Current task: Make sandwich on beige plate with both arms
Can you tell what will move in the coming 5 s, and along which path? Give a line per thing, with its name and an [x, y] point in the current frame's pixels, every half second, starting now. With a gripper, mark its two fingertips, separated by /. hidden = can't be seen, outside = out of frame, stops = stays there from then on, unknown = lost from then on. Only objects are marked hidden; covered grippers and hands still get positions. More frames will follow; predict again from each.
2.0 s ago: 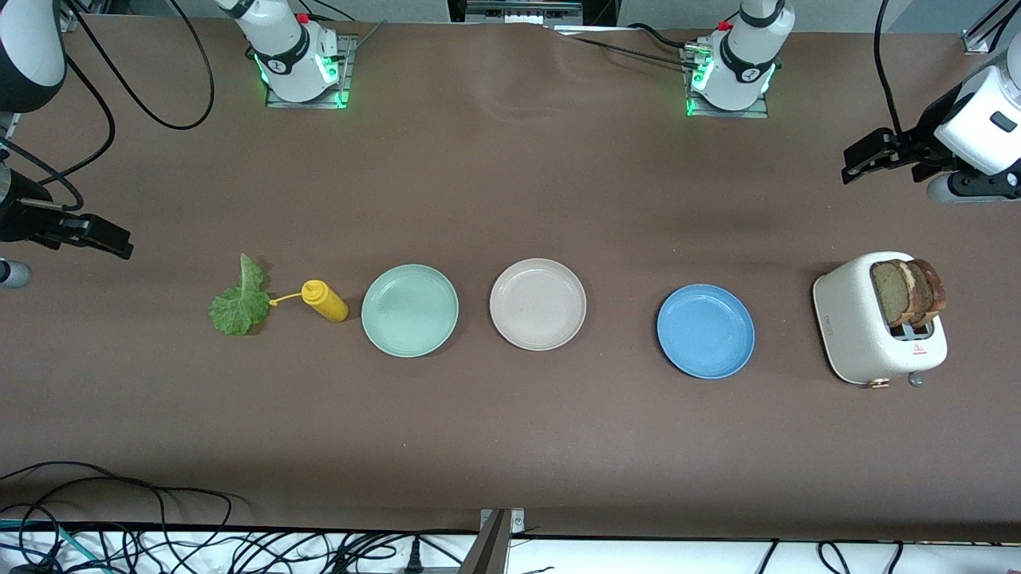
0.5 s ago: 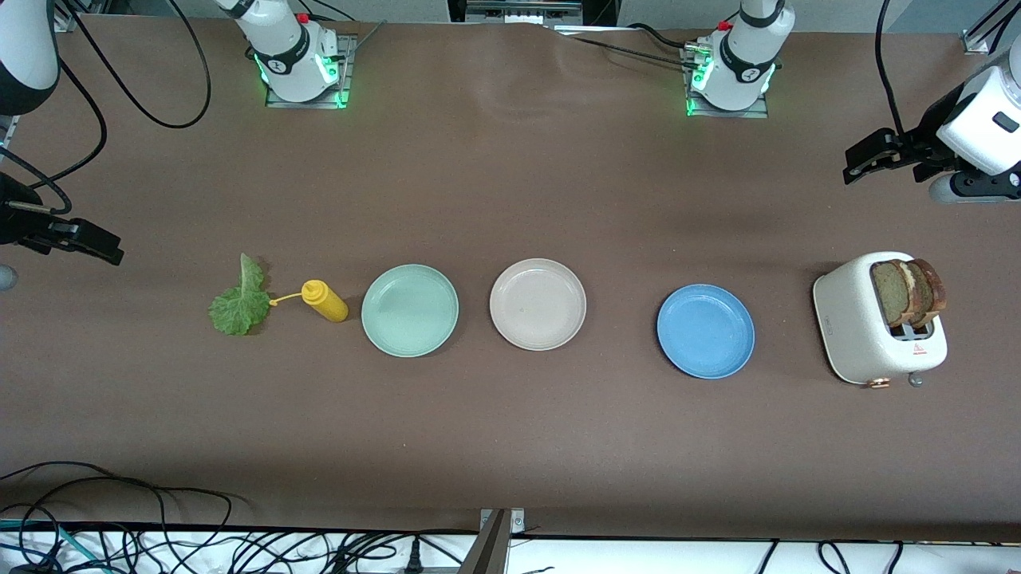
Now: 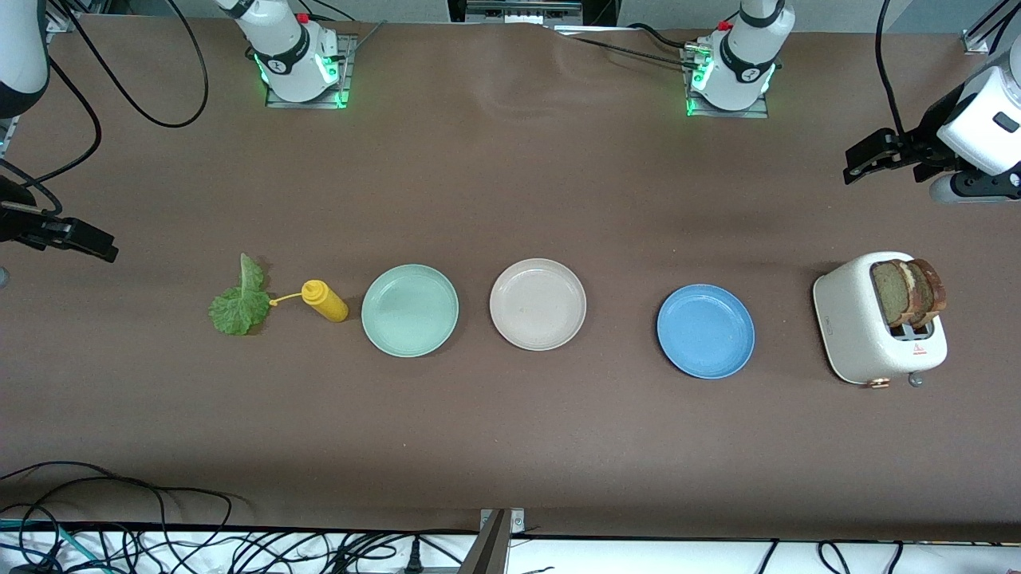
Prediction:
robot's left gripper: [848, 177]/[914, 175] [849, 177]/[914, 175] [849, 177]/[914, 175] [851, 177]/[915, 175] [856, 178]/[921, 175] [856, 179]/[921, 176] [868, 181]/[932, 176] [879, 193]/[942, 185] [889, 200]/[950, 190] [886, 208]/[945, 198] [906, 237]/[962, 227]
robot's right gripper: [47, 245]/[111, 256] [54, 241]/[117, 252] [55, 240]/[117, 251] [60, 240]/[122, 251] [60, 240]/[122, 251] [59, 240]/[121, 251] [60, 241]/[122, 251] [70, 246]/[130, 256] stops

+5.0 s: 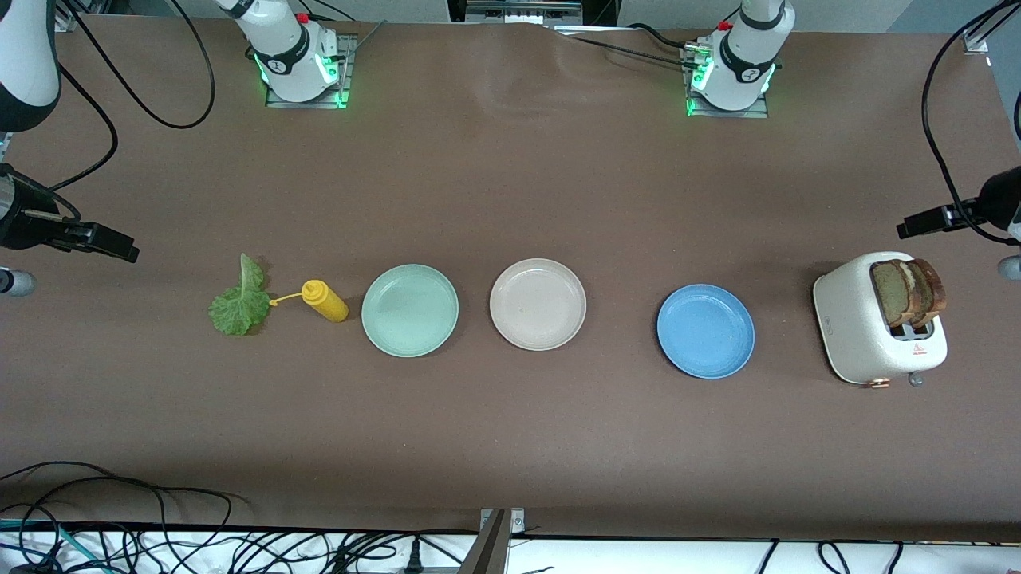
slice of bread: [892, 293] [892, 293] [892, 293] [892, 293] [892, 293] [902, 290] [857, 285] [751, 285] [641, 284] [559, 280] [524, 277]
robot's left gripper: [904, 233]/[960, 222] [890, 264]/[942, 258] [870, 277]/[918, 271] [869, 277]/[903, 272] [884, 275]/[891, 274] [906, 265]/[911, 264] [880, 248]/[886, 248] [756, 259]/[760, 259] [634, 259]/[637, 259] [560, 259]/[563, 259] [537, 259]/[539, 260]

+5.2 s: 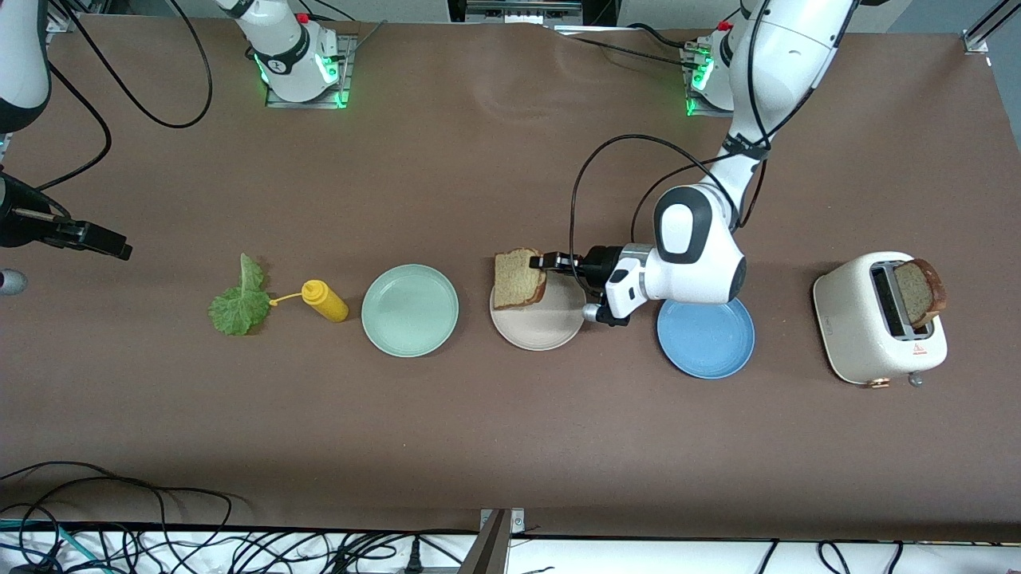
slice of bread: [518, 279] [519, 281] [520, 283] [528, 291] [541, 303] stops
robot's left gripper: [531, 262]/[534, 262] [530, 264]/[533, 265] [534, 267]/[536, 268] [546, 278]/[552, 280] [565, 293]/[587, 297] [620, 314]/[644, 316] [785, 297]/[825, 311] [890, 219]/[949, 236] [937, 159]/[1004, 167] [905, 164]/[972, 161] [903, 167]/[970, 164]
robot's right gripper: [66, 242]/[125, 253] [66, 242]/[125, 253] [66, 242]/[125, 253] [66, 242]/[125, 253] [66, 242]/[125, 253] [66, 242]/[125, 253] [75, 246]/[133, 257] [136, 282]/[186, 291] [188, 296]/[232, 303] [209, 286]/[251, 293] [225, 286]/[258, 291]

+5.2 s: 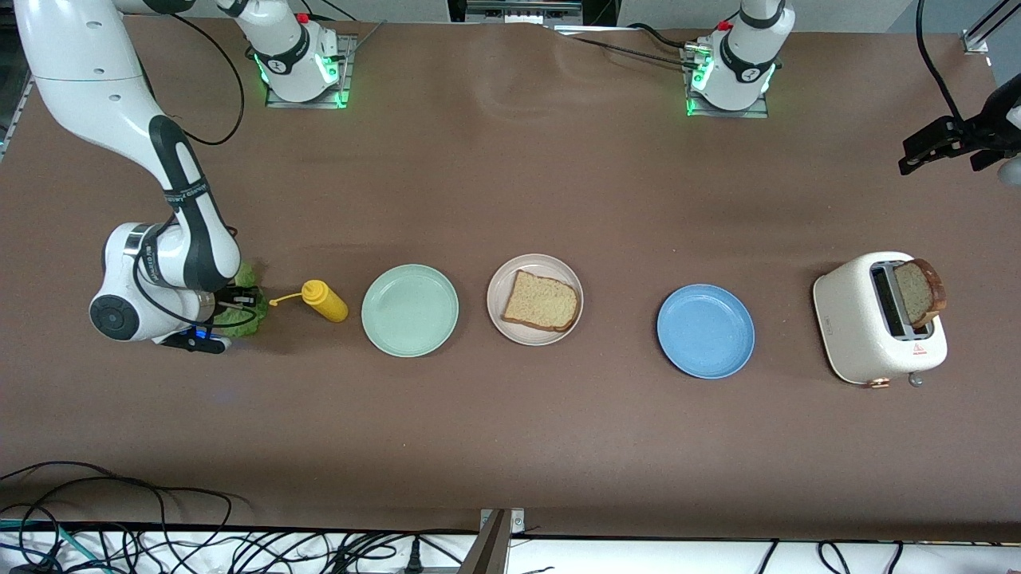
green lettuce leaf: [239, 305] [277, 308] [315, 311] [366, 315] [461, 317] [530, 311] [541, 311] stops
robot's right gripper: [234, 288]/[252, 291] [220, 293]/[225, 294] [236, 298]/[241, 299] [381, 305]/[386, 305] [485, 313]/[489, 312] [526, 295]/[530, 294] [541, 297]/[545, 295] [530, 308]/[550, 298] [494, 330]/[536, 314] [407, 332]/[457, 322] [267, 325]/[321, 310]

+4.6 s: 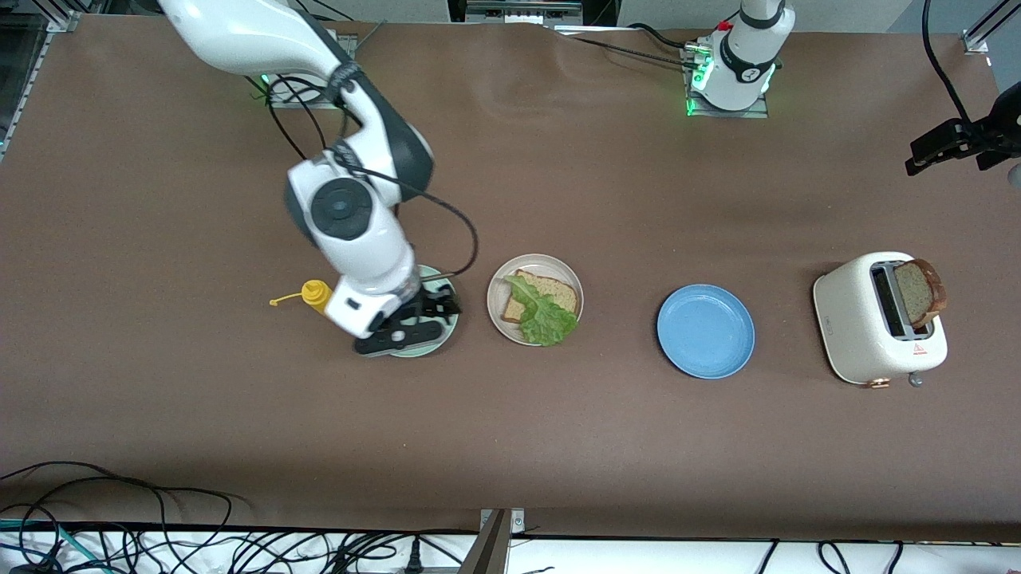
robot's right gripper: [393, 331]/[444, 321] [251, 325]/[305, 308] [174, 329]/[215, 296] [193, 337]/[213, 296] [234, 339]/[245, 295] [272, 334]/[280, 291] [296, 334]/[305, 292] [318, 339]/[327, 295] [324, 336]/[332, 294] [328, 336]/[336, 294] [339, 325]/[345, 287]

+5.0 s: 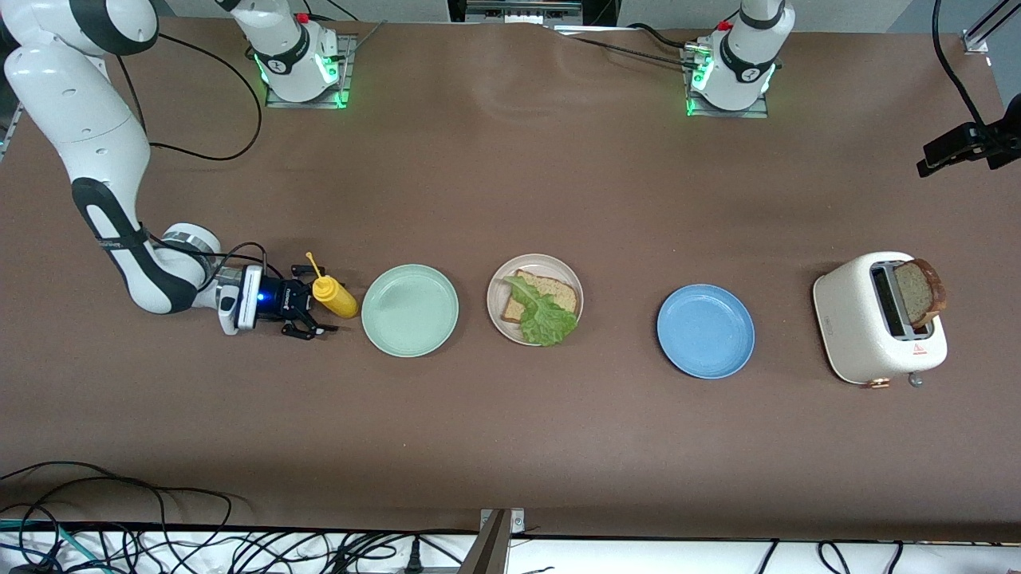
yellow mustard bottle: [333, 297] [333, 308] [324, 319] [345, 333] [367, 347] [413, 333] [446, 297] [455, 294] [458, 298] [436, 319] [407, 333]
robot's left gripper: [922, 169]/[987, 162] [922, 169]/[987, 162] [918, 170]/[983, 163] [913, 170]/[977, 164] [910, 170]/[975, 165] [918, 171]/[983, 164] [922, 173]/[987, 165] [922, 173]/[986, 166] [926, 174]/[990, 166] [978, 190]/outside [988, 207]/outside
robot's right gripper: [338, 326]/[344, 286] [345, 318]/[347, 303] [334, 327]/[336, 318] [306, 349]/[308, 339] [348, 352]/[352, 343] [378, 330]/[384, 321] [419, 292]/[424, 284] [425, 297]/[428, 290] [433, 300]/[436, 293] [407, 315]/[412, 308] [354, 324]/[361, 315]

